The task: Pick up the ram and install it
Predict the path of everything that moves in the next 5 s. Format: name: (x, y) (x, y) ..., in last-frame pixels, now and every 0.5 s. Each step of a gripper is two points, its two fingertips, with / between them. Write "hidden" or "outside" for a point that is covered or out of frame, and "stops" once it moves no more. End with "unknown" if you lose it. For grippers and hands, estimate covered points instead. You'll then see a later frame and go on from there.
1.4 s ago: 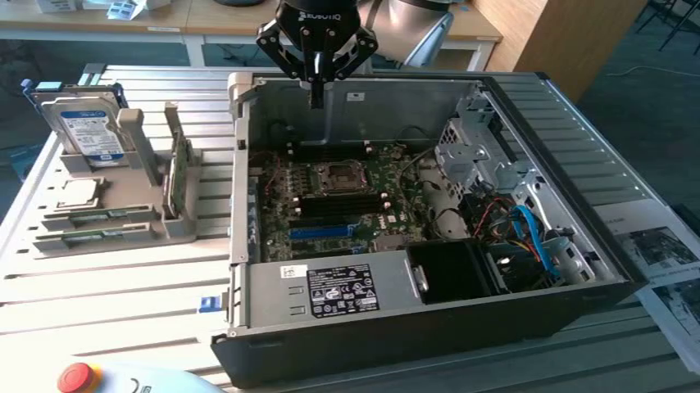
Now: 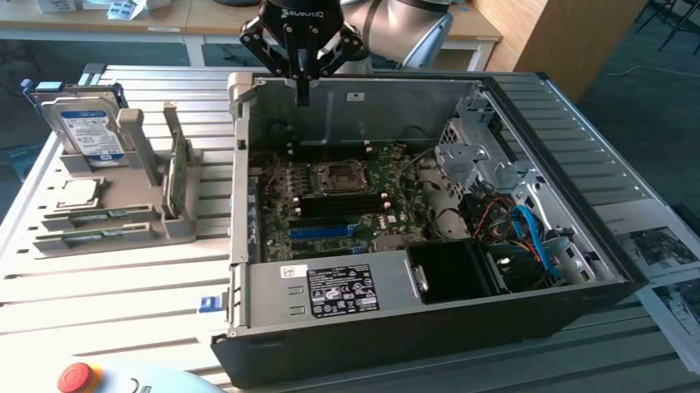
gripper: (299, 103)/(299, 103) (292, 102)/(292, 102) (282, 101)/(282, 101) (271, 100)/(271, 100) (260, 99)/(260, 99) (249, 97)/(249, 97) (237, 96)/(237, 96) (225, 95)/(225, 95) (209, 94)/(209, 94) (196, 93)/(195, 93) (183, 92)/(183, 92)

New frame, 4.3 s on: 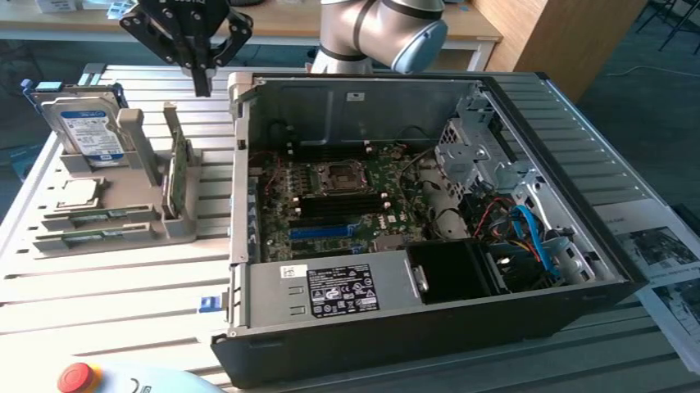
gripper: (201, 93)/(201, 93) (188, 93)/(188, 93) (176, 92)/(176, 92) (163, 91)/(163, 91) (150, 90)/(150, 90) (136, 89)/(136, 89) (123, 88)/(123, 88) (109, 87)/(109, 87) (96, 86)/(96, 86) (83, 85)/(82, 85) (70, 84)/(70, 84)

